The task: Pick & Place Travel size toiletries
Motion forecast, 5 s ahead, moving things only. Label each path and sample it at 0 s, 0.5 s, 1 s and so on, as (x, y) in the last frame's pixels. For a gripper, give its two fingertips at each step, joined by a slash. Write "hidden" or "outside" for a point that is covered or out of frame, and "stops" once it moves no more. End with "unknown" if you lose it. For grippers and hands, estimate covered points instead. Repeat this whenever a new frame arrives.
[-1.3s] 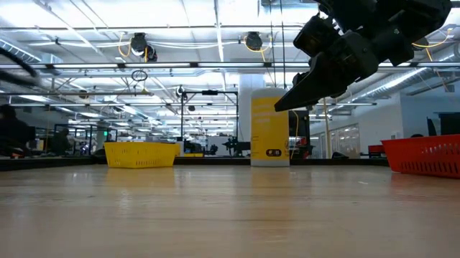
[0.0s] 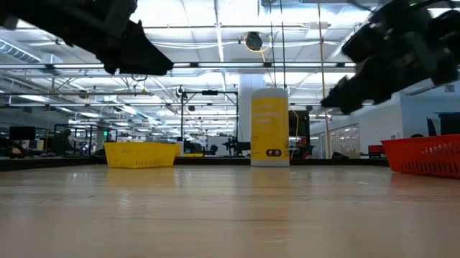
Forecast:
robot's left gripper: (169, 71)/(174, 65) (180, 76)/(183, 70) (180, 76)/(182, 71) (159, 54)/(159, 49) (119, 48)/(119, 48) (101, 46)/(101, 46) (97, 58)/(97, 57) (97, 58)/(97, 57) (95, 50)/(94, 49) (92, 45)/(92, 44) (95, 52)/(95, 51)
robot's right gripper: (324, 98)/(318, 102) (355, 67)/(354, 67) (371, 51)/(371, 52) (375, 59)/(375, 59) (383, 63)/(383, 63) (383, 64)/(383, 64) (382, 56)/(382, 56) stops

